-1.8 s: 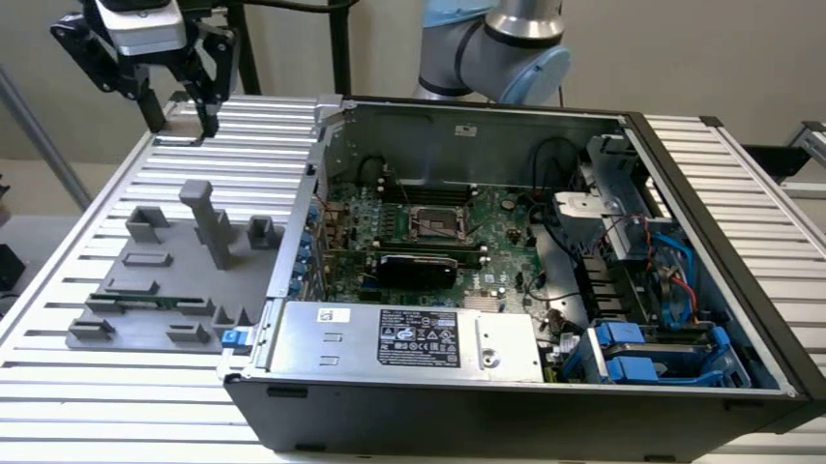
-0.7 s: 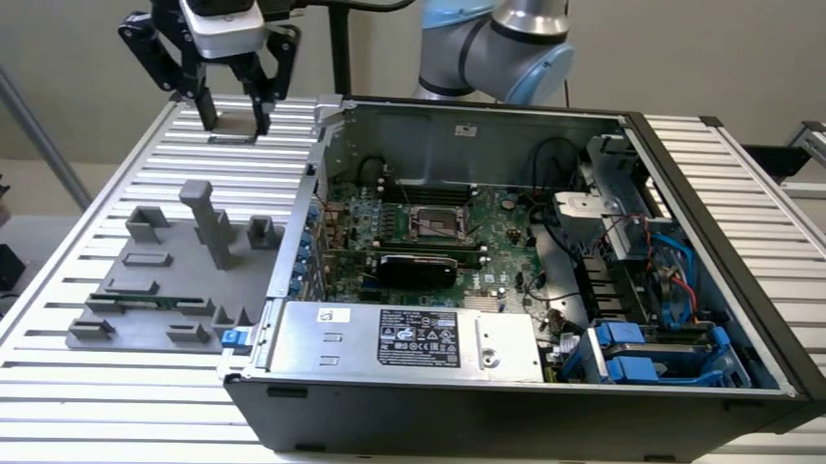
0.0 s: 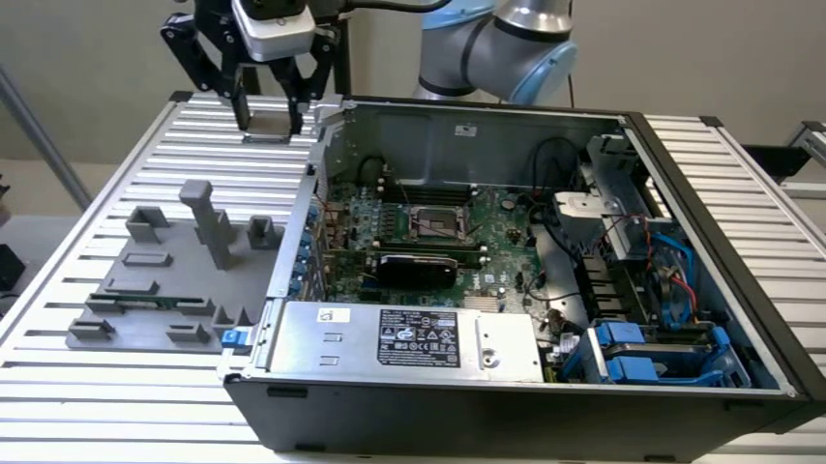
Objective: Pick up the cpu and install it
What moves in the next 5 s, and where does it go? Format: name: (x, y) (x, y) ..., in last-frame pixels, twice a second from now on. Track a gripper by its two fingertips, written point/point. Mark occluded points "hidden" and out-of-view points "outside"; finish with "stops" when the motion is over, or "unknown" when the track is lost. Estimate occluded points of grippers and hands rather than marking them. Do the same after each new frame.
square silver CPU: (268, 128) (293, 128) (316, 131) (339, 136) (362, 140) (383, 144) (402, 145) (420, 147) (437, 148) (443, 147) (447, 147)
gripper: (294, 130)/(248, 127) (317, 130)/(272, 127) (340, 133)/(295, 130) (362, 137)/(318, 134) (384, 143)/(341, 139) (405, 148)/(363, 145) (425, 152)/(385, 149) (444, 153)/(405, 150) (456, 152)/(418, 149) (462, 151)/(426, 148) (465, 152)/(430, 149)

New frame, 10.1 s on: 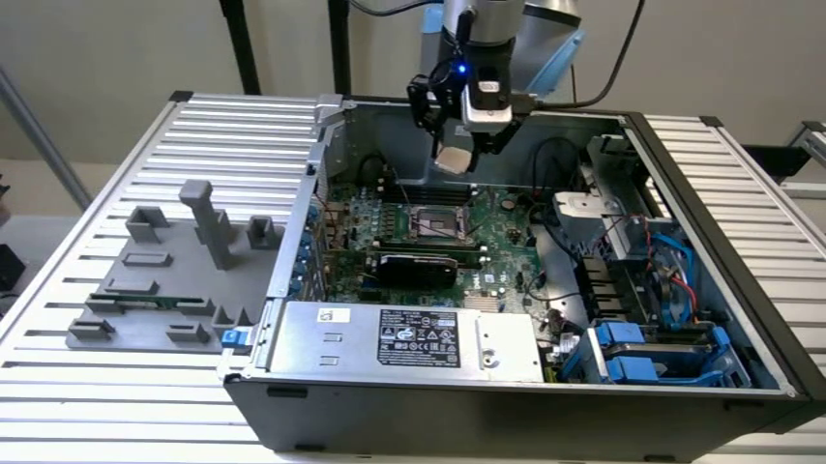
square silver CPU: (453, 161) (453, 164) (453, 166) (454, 168) (454, 170) (454, 173) (454, 175) (455, 178) (456, 181) stops
gripper: (471, 168)/(440, 157) (471, 171)/(441, 158) (471, 174)/(443, 160) (472, 177)/(445, 161) (471, 180)/(447, 163) (471, 183)/(449, 165) (471, 187)/(450, 167) (470, 190)/(452, 170) (469, 193)/(454, 172) stops

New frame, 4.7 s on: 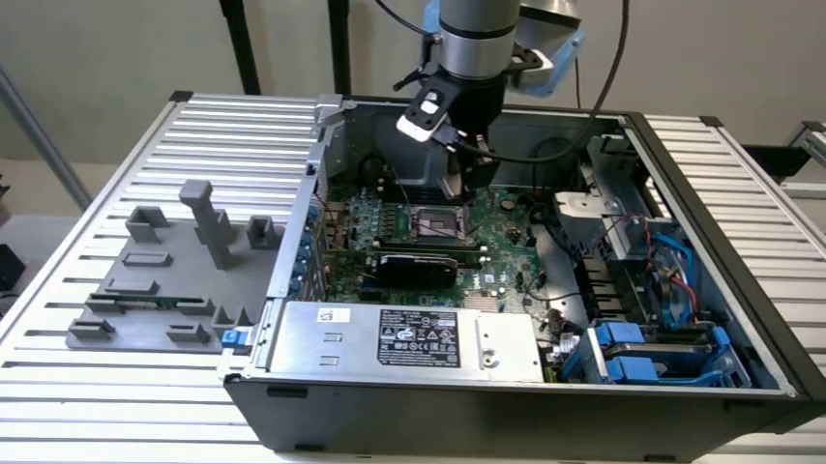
square silver CPU: (456, 184) (454, 186) (453, 187) (452, 189) (451, 190) (448, 194) (444, 199) (441, 203) (440, 205) (440, 209) (439, 213)
gripper: (467, 197)/(456, 175) (465, 200)/(456, 178) (463, 203)/(456, 180) (459, 204)/(455, 182) (454, 206)/(451, 184) (449, 210)/(445, 187) (443, 214)/(441, 191) (441, 218)/(439, 195) (440, 220)/(439, 197) (440, 223)/(439, 200) (439, 227)/(438, 204)

